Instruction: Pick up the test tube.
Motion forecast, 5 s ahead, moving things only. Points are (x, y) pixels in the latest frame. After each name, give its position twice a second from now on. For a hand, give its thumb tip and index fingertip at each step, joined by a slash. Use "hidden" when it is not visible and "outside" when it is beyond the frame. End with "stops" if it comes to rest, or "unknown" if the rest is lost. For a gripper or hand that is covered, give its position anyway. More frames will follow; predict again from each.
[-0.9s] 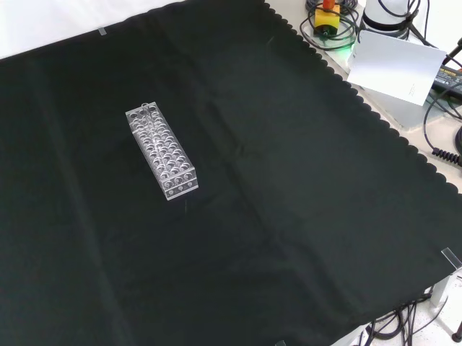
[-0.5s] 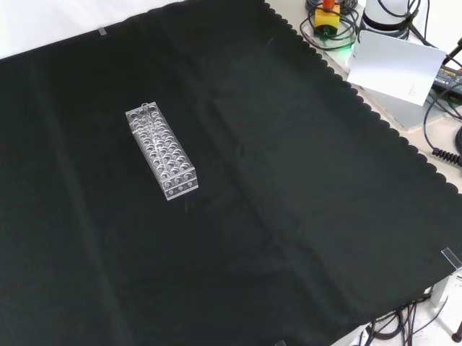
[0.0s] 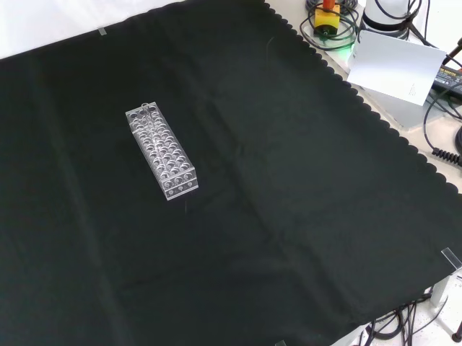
white robot hand: outside outside (209, 15)/(149, 1) (195, 33)/(134, 24) (175, 60)/(117, 57) (162, 82)/(109, 84) (161, 96)/(118, 101) (160, 103)/(123, 110) (157, 107)/(126, 114) (154, 109)/(128, 116) (154, 114)/(132, 120)

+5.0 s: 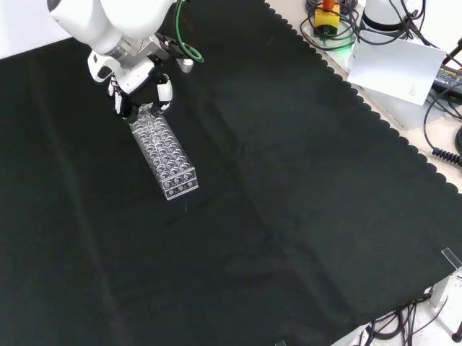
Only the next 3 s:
clear test tube: (150, 127) (150, 127) (152, 125) (152, 122) (150, 117) (145, 108) (139, 93)
white robot hand: (154, 114)/(132, 120) (154, 116)/(139, 119) (156, 115)/(142, 116) (156, 114)/(142, 112) (153, 110)/(140, 107) (148, 102)/(133, 98) (142, 86)/(126, 83)

